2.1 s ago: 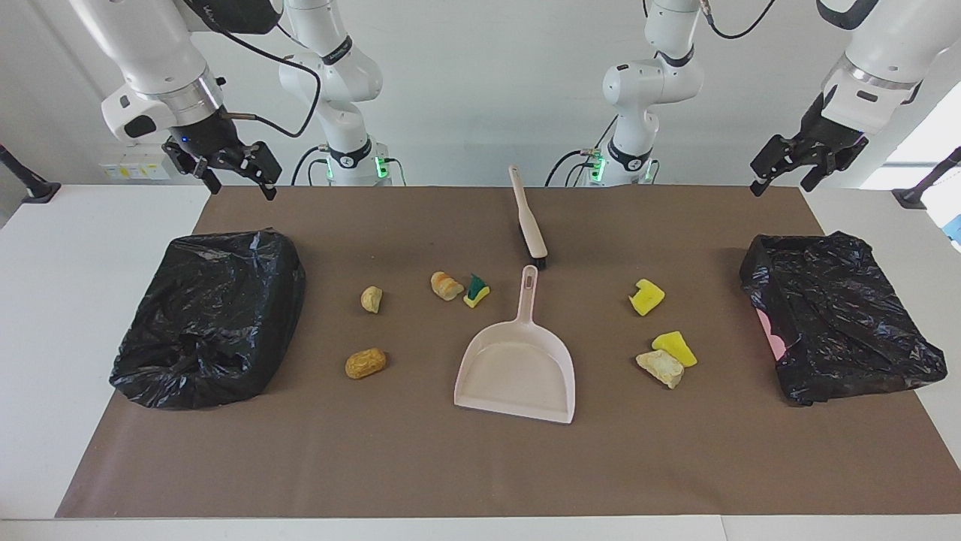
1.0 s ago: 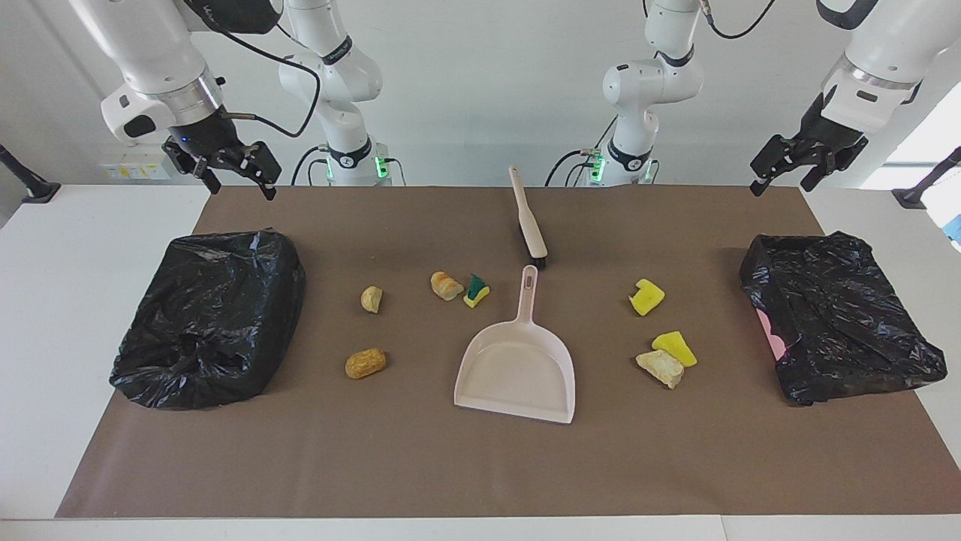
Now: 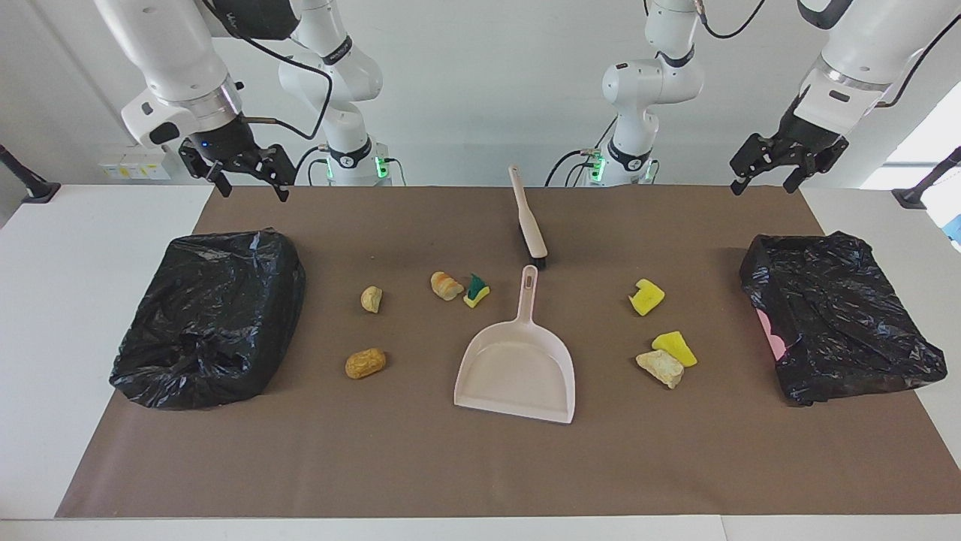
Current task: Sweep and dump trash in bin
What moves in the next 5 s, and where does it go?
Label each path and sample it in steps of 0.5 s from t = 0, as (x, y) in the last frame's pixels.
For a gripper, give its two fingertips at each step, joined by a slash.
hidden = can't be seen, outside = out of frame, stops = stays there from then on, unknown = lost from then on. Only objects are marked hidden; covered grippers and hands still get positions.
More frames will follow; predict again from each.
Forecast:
pink dustpan: (517, 362) (517, 362) (517, 362) (517, 362) (517, 362) (517, 362) (517, 362) (515, 362) (506, 362) (502, 364) (451, 351)
robot's left gripper: (739, 191)/(788, 188) (739, 191)/(788, 189) (739, 191)/(789, 189) (738, 190)/(788, 188) (736, 191)/(786, 189) (732, 195)/(781, 193) (730, 197)/(778, 196) (722, 198)/(770, 197) (692, 202)/(737, 199) (632, 189)/(674, 184) (561, 185)/(600, 178)
robot's right gripper: (230, 193)/(282, 198) (297, 231)/(350, 228) (360, 270)/(409, 265) (432, 294)/(479, 294) (478, 300)/(521, 306) (503, 289)/(544, 297) (506, 293)/(540, 300) (509, 297)/(535, 302) (512, 303)/(526, 305) (483, 294)/(498, 297) (422, 282)/(439, 281)

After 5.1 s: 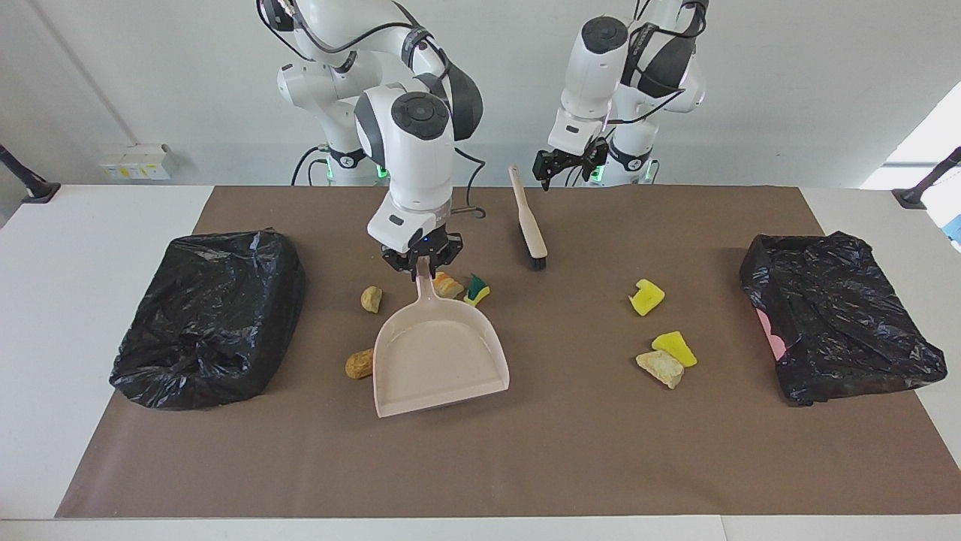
pink dustpan: (438, 347) (455, 324) (460, 308) (460, 296) (460, 290) (477, 292) (521, 292) (518, 293) stops
beige hand brush: (529, 222) (529, 222) (529, 222) (532, 223) (548, 226) (602, 244) (711, 285) (730, 344) (690, 346) (633, 318) (584, 288)
yellow sponge wedge: (674, 347) (674, 347) (674, 347) (674, 347) (674, 347) (674, 347) (674, 347) (674, 347) (652, 336) (603, 310) (552, 282)
large pale bread chunk: (659, 368) (659, 368) (659, 368) (659, 368) (659, 368) (659, 368) (659, 368) (659, 368) (646, 363) (599, 335) (545, 303)
robot's left gripper: (548, 188)/(585, 179) (511, 200)/(545, 192) (498, 195)/(531, 189) (511, 196)/(520, 195) (535, 194)/(545, 193) (623, 207)/(634, 205) (694, 240)/(706, 239) (724, 303)/(737, 302) (685, 304)/(698, 306) (626, 273)/(637, 276) (579, 234)/(589, 238)
robot's right gripper: (415, 279)/(431, 276) (408, 264)/(421, 257) (403, 262)/(413, 251) (400, 261)/(407, 250) (401, 264)/(407, 252) (438, 271)/(441, 259) (472, 279)/(474, 268) (461, 285)/(463, 273) stops

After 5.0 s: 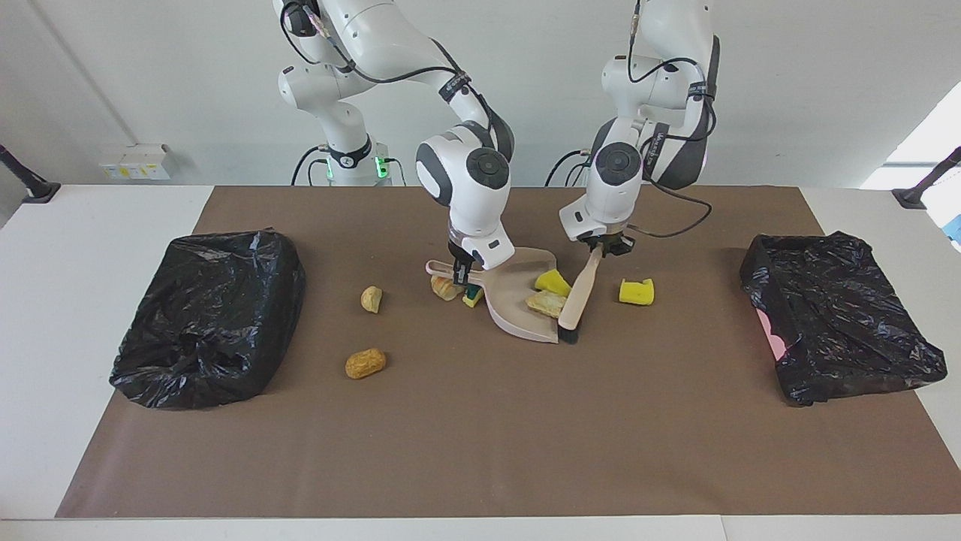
pink dustpan: (514, 292) (514, 292) (514, 292) (514, 292) (513, 292) (507, 293) (498, 295) (475, 295) (409, 288) (342, 283) (251, 274)
beige hand brush: (581, 290) (636, 247) (686, 255) (641, 270) (581, 265) (551, 254) (565, 242) (570, 226) (537, 223) (531, 229) (523, 231)
yellow sponge piece: (637, 292) (637, 292) (635, 292) (620, 296) (555, 290) (529, 290) (531, 290) (509, 288) (443, 277) (377, 272) (290, 264)
yellow sponge wedge: (553, 283) (536, 270) (536, 270) (536, 270) (533, 271) (510, 272) (503, 274) (478, 272) (413, 262) (347, 259) (261, 250)
large pale bread chunk: (547, 304) (526, 290) (526, 290) (526, 290) (523, 290) (500, 293) (492, 295) (469, 295) (403, 291) (338, 287) (248, 278)
green and yellow sponge piece: (471, 293) (471, 293) (471, 293) (471, 293) (471, 293) (465, 295) (458, 299) (449, 302) hidden (444, 302) (444, 302)
robot's left gripper: (580, 236)/(589, 240) (624, 197)/(636, 197) (664, 218)/(674, 215) (624, 236)/(634, 235) (570, 229)/(580, 230) (547, 218)/(557, 219) (564, 192)/(575, 192) (544, 180)/(555, 180) (523, 190)/(533, 190) (514, 200)/(524, 198) (509, 204)/(518, 203)
robot's right gripper: (457, 284)/(459, 272) (457, 284)/(459, 272) (457, 284)/(459, 272) (457, 284)/(459, 272) (457, 284)/(459, 272) (449, 285)/(451, 273) (436, 287)/(439, 275) (401, 290)/(403, 277) (331, 292)/(333, 278) (247, 294)/(249, 280) (161, 285)/(165, 271)

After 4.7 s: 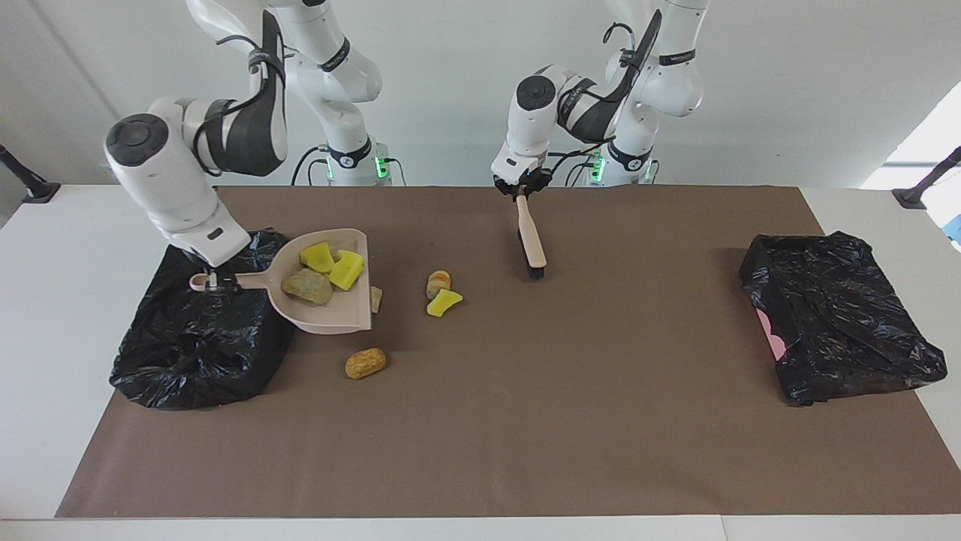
pink dustpan: (311, 281) (222, 271) (166, 267) (149, 273) (150, 277) (126, 267) (131, 256) (136, 253) (139, 241) (220, 254) (307, 270)
yellow sponge piece: (347, 269) (263, 261) (216, 259) (224, 276) (230, 280) (223, 281) stops
yellow sponge wedge: (317, 257) (234, 246) (184, 243) (190, 261) (196, 270) (174, 264) (198, 263) (200, 284) (191, 291) stops
large pale bread chunk: (308, 286) (220, 274) (170, 270) (188, 288) (209, 300) (229, 313) stops
robot's left gripper: (513, 200)/(522, 199) (509, 204)/(518, 204) (507, 215)/(542, 212) (569, 239)/(606, 233) (641, 244)/(680, 241) (703, 229)/(748, 228) (727, 187)/(777, 189) (741, 168)/(795, 170) (742, 164)/(796, 166) (734, 148)/(786, 150) (733, 148)/(785, 150)
robot's right gripper: (213, 291)/(216, 277) (129, 278)/(133, 264) (82, 265)/(85, 250) (57, 261)/(63, 246) (66, 259)/(73, 244) (23, 240)/(33, 226) (38, 225)/(46, 210) (31, 208)/(39, 194) (38, 203)/(48, 190) (128, 227)/(138, 215) (230, 237)/(241, 226)

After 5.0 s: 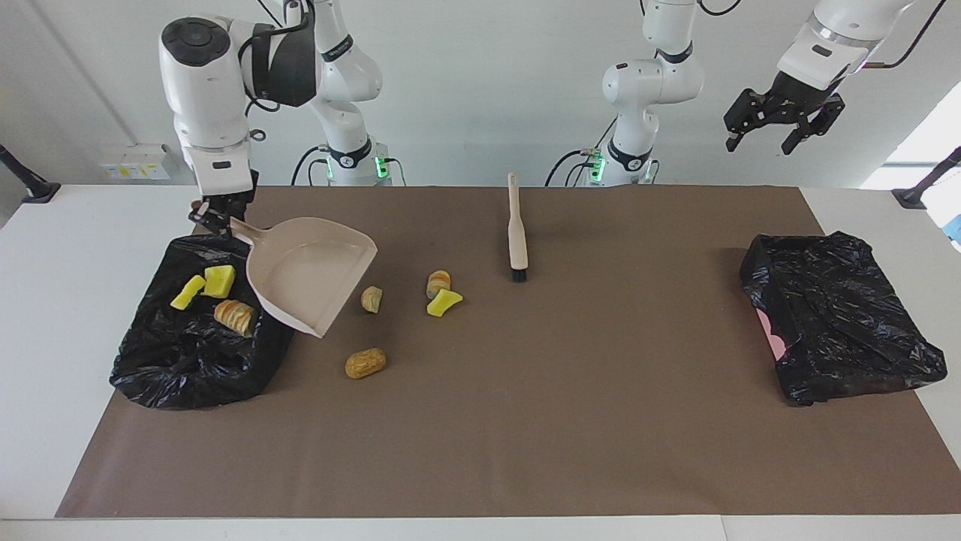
pink dustpan: (303, 269) (371, 289) (440, 319) (488, 344) (510, 359) stops
robot's left gripper: (733, 148)/(785, 150) (733, 148)/(785, 150) (733, 148)/(785, 150) (734, 147)/(785, 149) (734, 147)/(786, 149) (734, 147)/(786, 149) (746, 170)/(800, 171) (704, 246)/(756, 245) (590, 271)/(637, 270) (511, 293)/(554, 291) (502, 294)/(542, 293)
robot's right gripper: (225, 237)/(237, 226) (311, 240)/(325, 232) (412, 263)/(426, 259) (473, 281)/(488, 280) (506, 304)/(521, 304) (487, 293)/(529, 294) (485, 256)/(526, 255) (489, 220)/(526, 219) (491, 205)/(526, 204) stops

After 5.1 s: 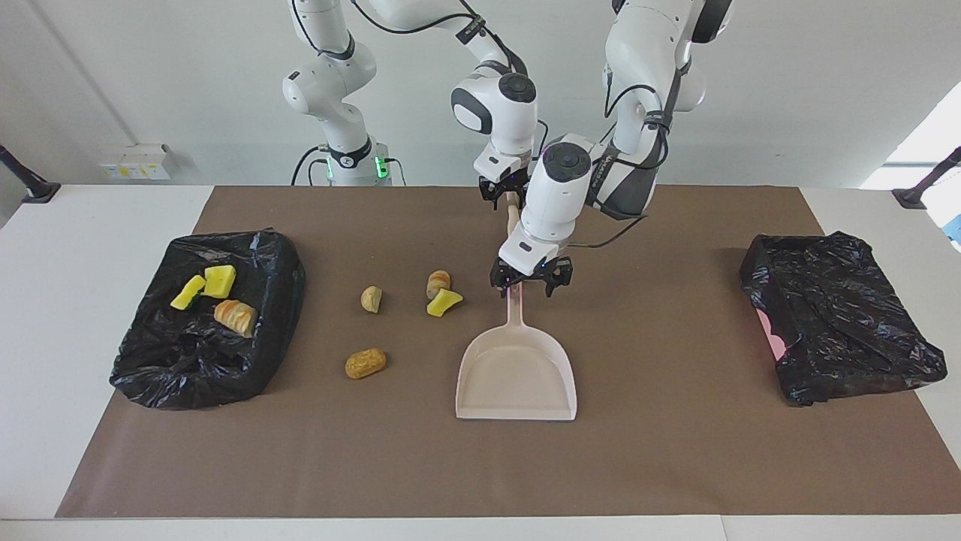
pink dustpan: (515, 364) (515, 364) (529, 378) (577, 365) (590, 326) (584, 295) (557, 285) (548, 283) (544, 288) (540, 301) (538, 305)
beige hand brush: (517, 231) (515, 230) (497, 224) (428, 241) (358, 263) (339, 277) (362, 279) (437, 274) (502, 253) (466, 268) (448, 276)
green and yellow sponge piece: (444, 302) (444, 302) (444, 302) (444, 302) (444, 302) (444, 302) (444, 302) (483, 288) (542, 308) (556, 326) (554, 330)
striped croissant piece: (438, 284) (438, 284) (438, 284) (438, 284) (438, 284) (438, 284) (438, 284) (463, 279) (526, 276) (535, 285) (532, 288)
small bread piece: (371, 299) (371, 299) (371, 299) (371, 299) (371, 299) (371, 299) (377, 299) (455, 306) (528, 302) (544, 310) (542, 314)
robot's left gripper: (500, 294)/(540, 293) (503, 298)/(527, 298) (522, 307)/(537, 308) (593, 293)/(609, 297) (644, 262)/(656, 272) (630, 248)/(638, 259) (606, 249)/(612, 259) (604, 251)/(610, 261) (601, 255)/(607, 265) (590, 263)/(598, 272) (579, 261)/(588, 270)
robot's right gripper: (499, 206)/(520, 205) (507, 201)/(516, 201) (496, 191)/(506, 191) (434, 194)/(444, 196) (367, 222)/(378, 226) (358, 242)/(368, 245) (402, 239)/(412, 240) (460, 237)/(470, 236) (507, 211)/(517, 209) (439, 234)/(450, 233) (332, 280)/(345, 280)

